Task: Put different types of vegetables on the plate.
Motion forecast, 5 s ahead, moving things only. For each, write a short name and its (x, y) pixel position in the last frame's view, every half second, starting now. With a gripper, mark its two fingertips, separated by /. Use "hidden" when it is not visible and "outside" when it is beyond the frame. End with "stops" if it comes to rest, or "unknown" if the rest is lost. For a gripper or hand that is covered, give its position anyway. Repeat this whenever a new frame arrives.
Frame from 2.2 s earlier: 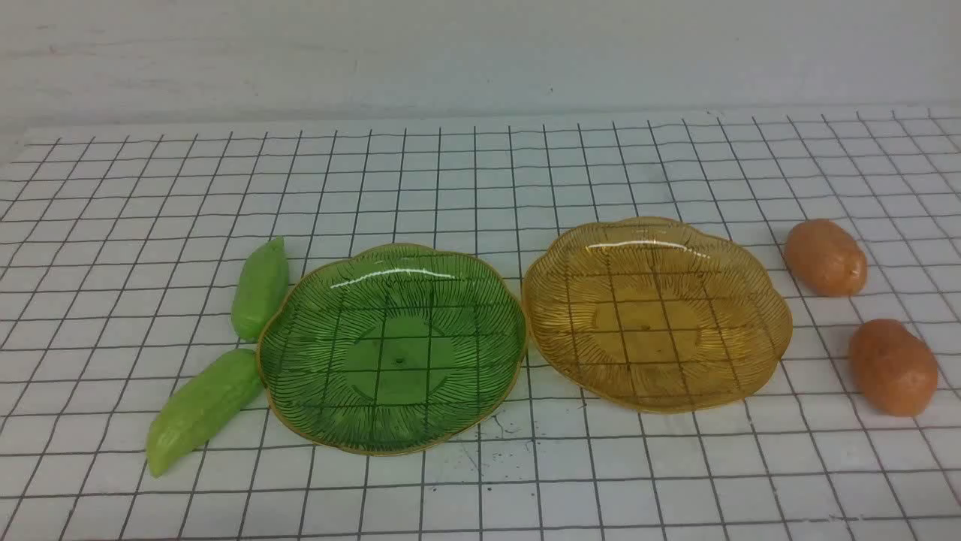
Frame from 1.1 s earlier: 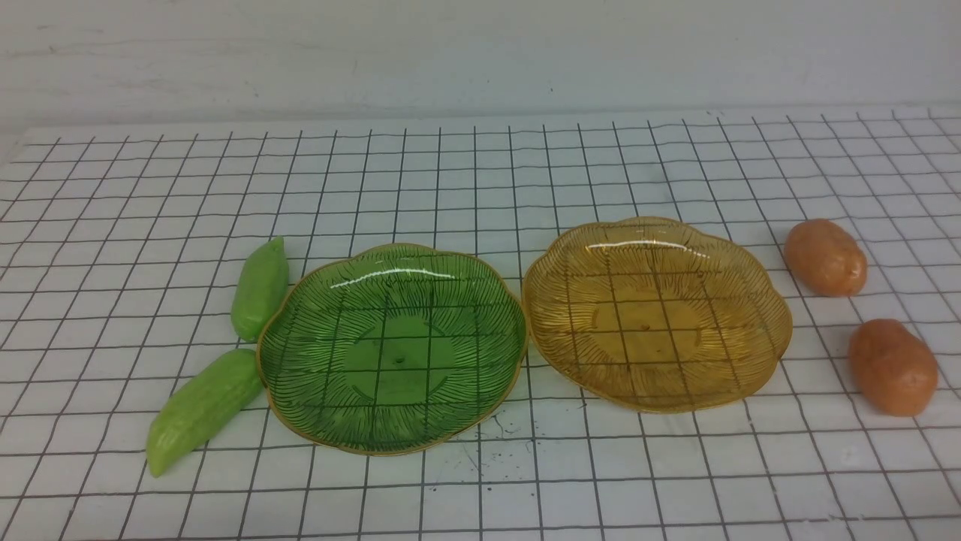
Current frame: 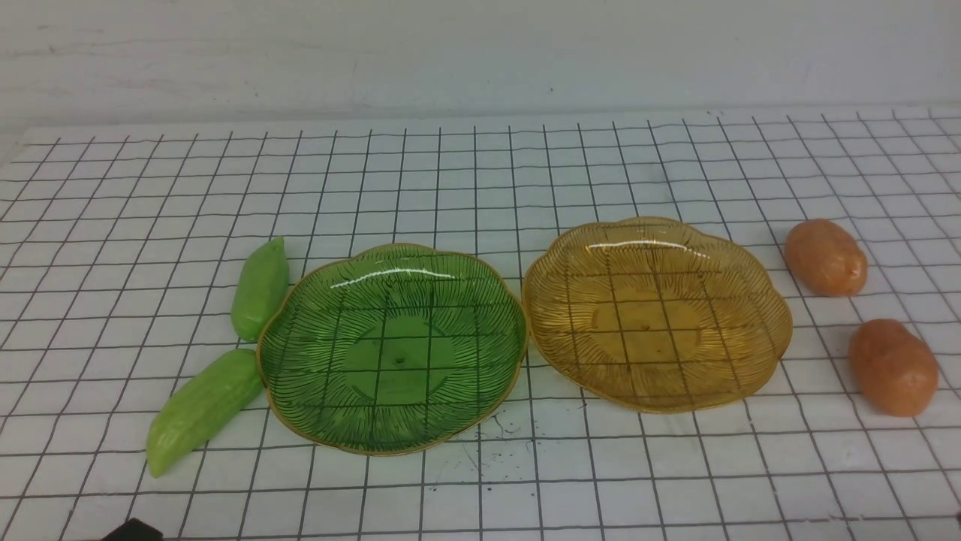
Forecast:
brown potato: (893, 367) (893, 367) (893, 367) (893, 367) (893, 367) (834, 311) (775, 255) (650, 314) (614, 350) stops
robot's left gripper: (148, 539)/(148, 539) (149, 504)/(149, 504) outside outside outside outside outside outside outside stops
robot's right gripper: outside outside outside (924, 367)/outside (862, 374)/(949, 381) (882, 393)/(950, 390) (813, 260)/(881, 261) (637, 341)/(693, 329) (707, 247)/(782, 231) (796, 239)/(866, 234) (795, 275)/(846, 267)

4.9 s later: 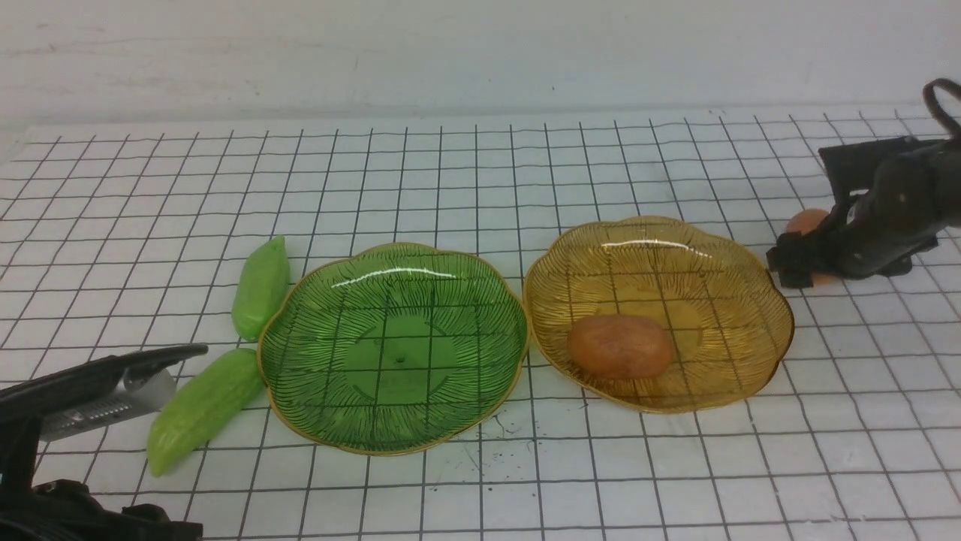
brown potato: (818, 246) (837, 231) (722, 297) (696, 331) (701, 352) stops
green gourd: (204, 409) (204, 409) (204, 409) (204, 409) (204, 409) (204, 395) (205, 388) (216, 371) (360, 287) (408, 318) (407, 337)
robot's left gripper: outside outside (142, 524)/(181, 518) (102, 445)/(174, 438) (148, 399)/(213, 410) (172, 424)/(224, 436) (176, 423)/(208, 433) (116, 377)/(155, 383) (353, 327)/(386, 328) (363, 300)/(424, 292) (217, 253)/(274, 242)
robot's right gripper: (790, 278)/(850, 269) (836, 242)/(894, 238) (674, 347)/(721, 331) (686, 335)/(761, 319) (735, 271)/(811, 262) (760, 286)/(832, 274) (758, 286)/(831, 274) (754, 287)/(825, 275) stops

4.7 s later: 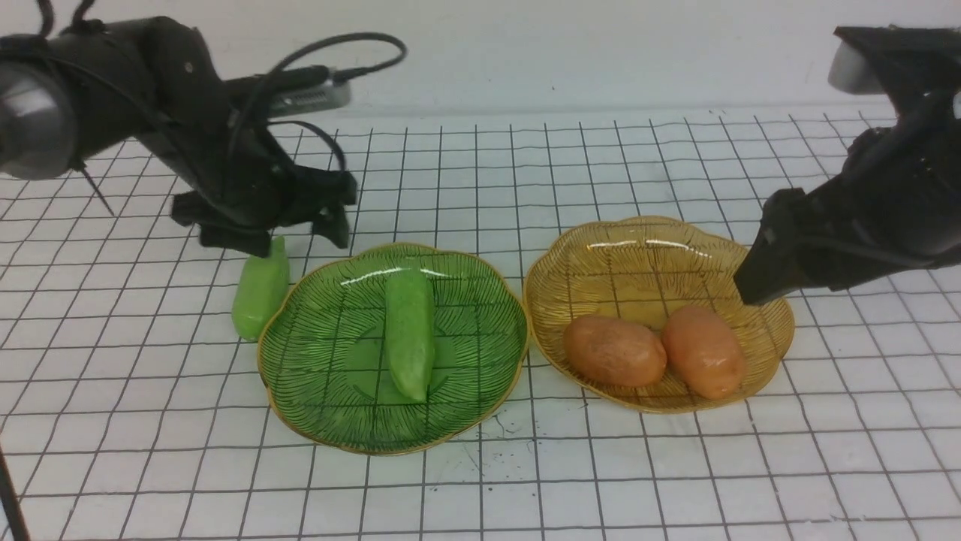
green gourd: (261, 290) (261, 290) (226, 238) (221, 227) (321, 352) (366, 370) stops
robot's left gripper: (273, 247)/(340, 240) (237, 265)/(288, 251) (258, 286)/(292, 275) (211, 227)/(252, 218) (317, 339)/(370, 333) (317, 336)/(375, 329) (343, 330)/(348, 330) (346, 329)/(346, 329) (344, 333)/(344, 333) (296, 319)/(296, 319) (214, 209)/(214, 209)
robot's right gripper: (751, 287)/(822, 275) (751, 287)/(822, 275) (751, 287)/(822, 275) (749, 289)/(819, 278) (783, 263)/(816, 257) outside outside outside outside outside outside

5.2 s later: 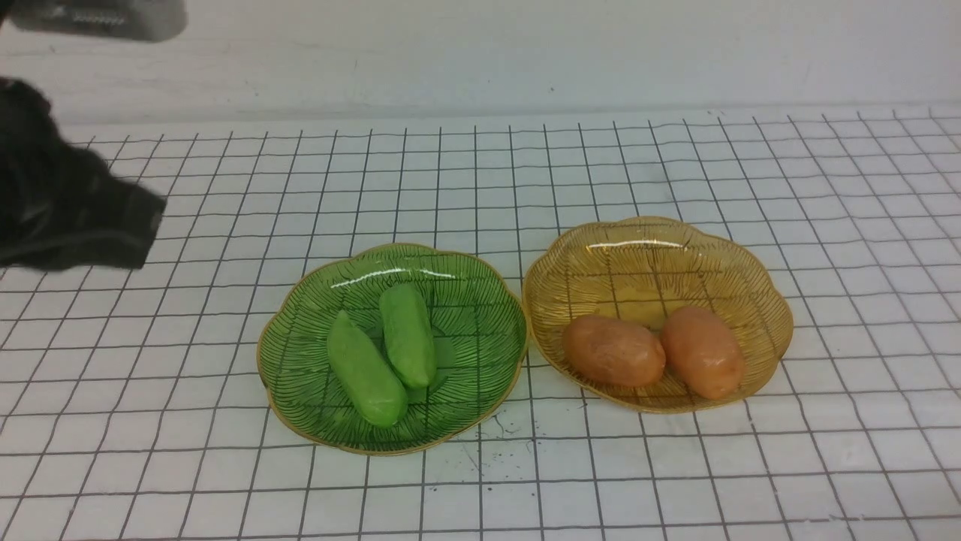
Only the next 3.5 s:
robot's left gripper: (129, 274)/(129, 274) (130, 378)/(130, 378) (132, 445)/(132, 445) outside outside stops

